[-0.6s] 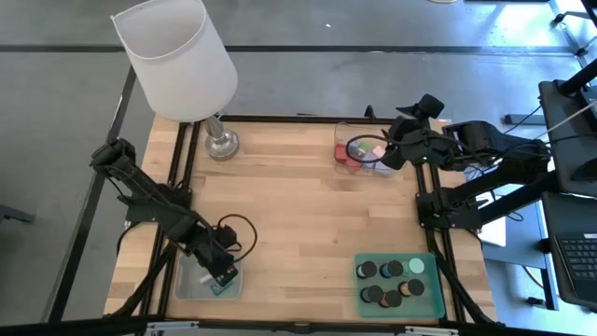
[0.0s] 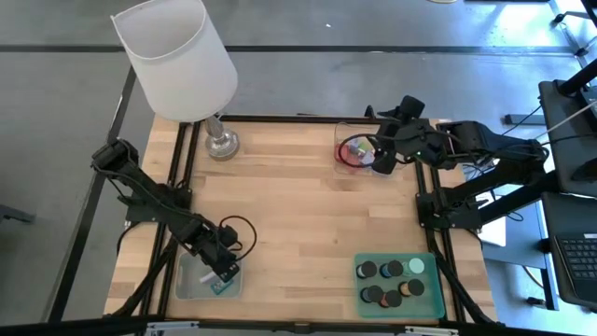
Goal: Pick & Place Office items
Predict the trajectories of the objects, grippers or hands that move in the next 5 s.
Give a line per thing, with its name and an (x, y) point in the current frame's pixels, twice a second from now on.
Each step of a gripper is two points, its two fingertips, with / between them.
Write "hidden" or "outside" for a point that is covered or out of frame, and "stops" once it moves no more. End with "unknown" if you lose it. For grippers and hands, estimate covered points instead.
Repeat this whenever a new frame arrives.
robot's left gripper: (220, 263)/(227, 270) (219, 264)/(227, 270) (217, 266)/(226, 272) (255, 231)/(259, 237) (258, 173)/(262, 181) (254, 156)/(259, 164) (253, 150)/(259, 158) (252, 149)/(258, 157) (251, 147)/(257, 154) (254, 152)/(260, 159) (267, 155)/(272, 160)
robot's right gripper: (368, 135)/(378, 114) (368, 127)/(379, 107) (365, 130)/(374, 109) (360, 134)/(365, 111) (370, 124)/(373, 105) (376, 134)/(380, 118) (392, 134)/(403, 124) (405, 143)/(414, 136) (396, 141)/(403, 136) stops

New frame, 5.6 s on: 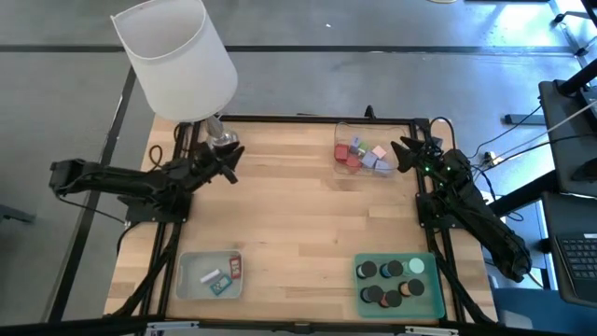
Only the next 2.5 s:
robot's left gripper: (241, 143)/(245, 147) (234, 147)/(239, 151) (228, 146)/(234, 149) (239, 152)/(243, 157) stops

